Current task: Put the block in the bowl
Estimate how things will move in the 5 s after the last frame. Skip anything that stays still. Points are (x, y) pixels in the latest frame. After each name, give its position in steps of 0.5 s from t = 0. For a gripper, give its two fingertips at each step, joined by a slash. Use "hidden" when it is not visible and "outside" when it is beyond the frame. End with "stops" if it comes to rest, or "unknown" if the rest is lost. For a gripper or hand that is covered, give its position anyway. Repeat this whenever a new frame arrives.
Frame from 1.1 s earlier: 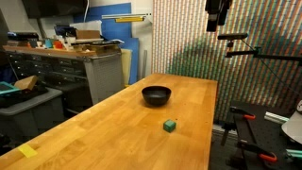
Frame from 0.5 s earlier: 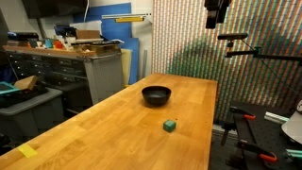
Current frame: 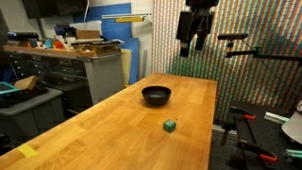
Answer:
green block: (169, 126) (169, 126) (169, 126) (169, 126) (169, 126) (169, 126) (170, 116) (170, 99) (167, 85) (162, 85) (158, 91)
gripper: (197, 50)/(184, 56) (187, 87)/(173, 97) (181, 105)/(166, 116) (181, 118)/(167, 128) (174, 125)/(164, 132) (171, 125)/(164, 130) (172, 119)/(165, 124) (172, 98)/(166, 102) (169, 83)/(163, 86) (164, 85)/(159, 88) (160, 93)/(155, 96)

